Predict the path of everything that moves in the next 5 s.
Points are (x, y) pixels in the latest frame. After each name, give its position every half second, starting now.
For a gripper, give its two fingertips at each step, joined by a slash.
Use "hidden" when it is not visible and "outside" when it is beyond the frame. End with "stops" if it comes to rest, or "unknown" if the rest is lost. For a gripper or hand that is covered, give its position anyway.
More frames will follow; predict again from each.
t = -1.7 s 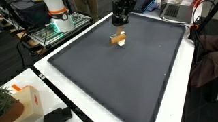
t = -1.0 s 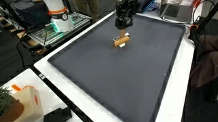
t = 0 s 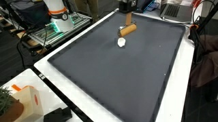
wooden hand roller: (127, 27) (124, 35) (119, 35) (116, 31) (114, 11) (114, 4) (115, 5) (116, 10) (123, 9) (127, 8) (128, 8)
gripper: (126, 8)/(133, 6) (123, 24)/(129, 22) (118, 23)/(124, 22) (117, 19)/(123, 17) outside outside outside outside outside outside outside

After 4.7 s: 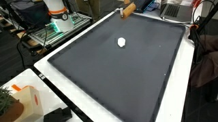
wooden hand roller: (128, 8) (128, 8) (129, 9) (130, 9) (131, 10) (132, 11) (134, 10) (135, 12) (136, 14) (137, 18) (136, 22)

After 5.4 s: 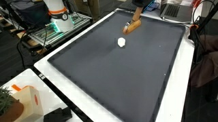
wooden hand roller: (133, 23) (133, 25) (132, 26) (132, 28) (132, 29) (131, 31) (131, 33) (131, 35) (131, 37) (130, 38) (130, 36)
gripper: (141, 1)/outside (143, 1)/outside (141, 5)/(146, 2) (138, 8)/(145, 5) (139, 8)/(146, 5) (141, 10)/(147, 8) (139, 17)/(145, 14) (143, 23)/(148, 20) (143, 25)/(148, 22) (140, 27)/(144, 23) (137, 27)/(142, 24)

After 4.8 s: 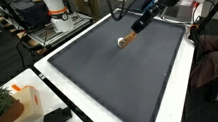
wooden hand roller: (128, 38) (132, 33) (136, 27) (138, 20) (133, 17) (127, 13) (125, 13) (126, 20) (123, 23) (118, 26) (114, 28)
gripper: (138, 27)/(143, 24) (139, 25)/(144, 22) (144, 5)/(151, 3) outside outside outside outside (121, 2)/(131, 2) (114, 5)/(123, 4) (114, 7)/(123, 7) (109, 10)/(118, 11)

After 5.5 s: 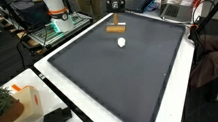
wooden hand roller: (116, 26) (122, 29) (123, 34) (123, 36) (123, 39) (123, 40) (122, 40) (121, 38) (121, 36) (120, 35) (120, 34)
gripper: (111, 9)/(119, 9) (118, 13)/(126, 13) (121, 18)/(129, 19) (121, 20)/(129, 21) (121, 22)/(129, 24) (120, 27)/(128, 29) (119, 15)/(128, 16) (117, 20)/(125, 21) (117, 20)/(125, 21) (118, 19)/(126, 20) (119, 19)/(126, 20)

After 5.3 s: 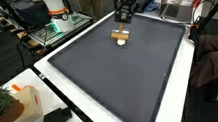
wooden hand roller: (120, 33) (115, 22) (102, 8) (105, 5) (106, 2) (108, 1) (113, 1) (115, 2) (118, 2) (119, 3) (121, 5)
gripper: (119, 18)/(126, 20) (116, 6)/(124, 7) outside outside outside outside outside outside outside outside outside

